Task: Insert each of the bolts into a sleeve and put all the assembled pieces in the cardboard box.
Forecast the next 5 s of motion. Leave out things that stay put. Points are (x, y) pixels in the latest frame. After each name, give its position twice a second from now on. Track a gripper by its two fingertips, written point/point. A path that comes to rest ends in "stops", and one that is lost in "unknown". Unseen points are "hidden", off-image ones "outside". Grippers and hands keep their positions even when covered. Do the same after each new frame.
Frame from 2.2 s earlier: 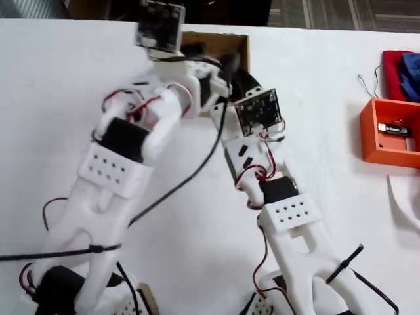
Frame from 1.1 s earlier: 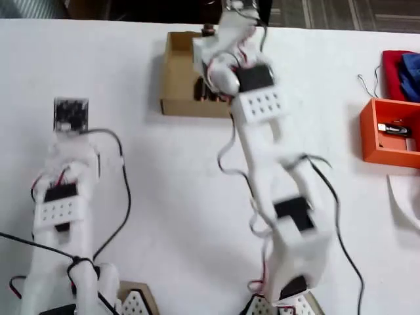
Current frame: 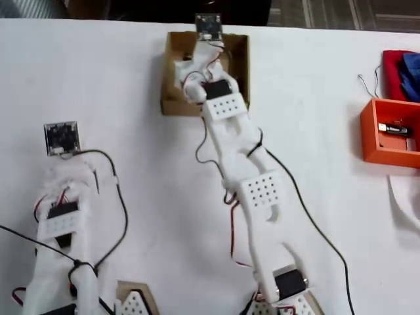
black sleeve: (191, 72) (191, 77) (191, 81) (190, 85) (190, 87) (191, 87) hidden hidden (192, 87) stops
brown bolt: (190, 70) (190, 74) (190, 79) (190, 83) (190, 85) (190, 86) hidden hidden (193, 87) stops
left gripper: (77, 167)/(91, 169) (77, 167)/(91, 169) (77, 167)/(91, 169) (77, 167)/(91, 169) (77, 167)/(91, 169) (77, 167)/(91, 169) (77, 167)/(91, 169) (69, 152)/(83, 157) (64, 144)/(80, 151) (85, 172)/(99, 178) (105, 201)/(117, 206)
right gripper: (184, 73)/(198, 70) (184, 77)/(198, 74) (183, 82)/(198, 78) (183, 86)/(198, 83) (183, 87)/(198, 84) (183, 88)/(199, 85) (180, 88)/(198, 84) (213, 65)/(233, 61) (247, 56)/(269, 51) (254, 122)/(273, 119) (261, 188)/(278, 186)

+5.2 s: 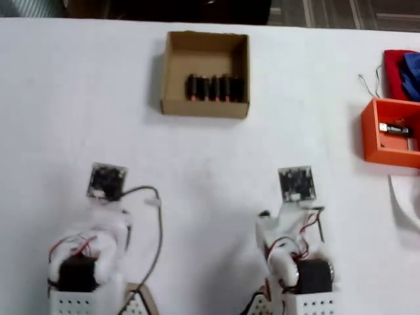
left gripper: (113, 213)/(125, 217) (100, 213)/(114, 215) (116, 217)/(128, 220) stops
right gripper: (264, 214)/(280, 213) (264, 215)/(277, 214) (261, 222)/(272, 220) stops

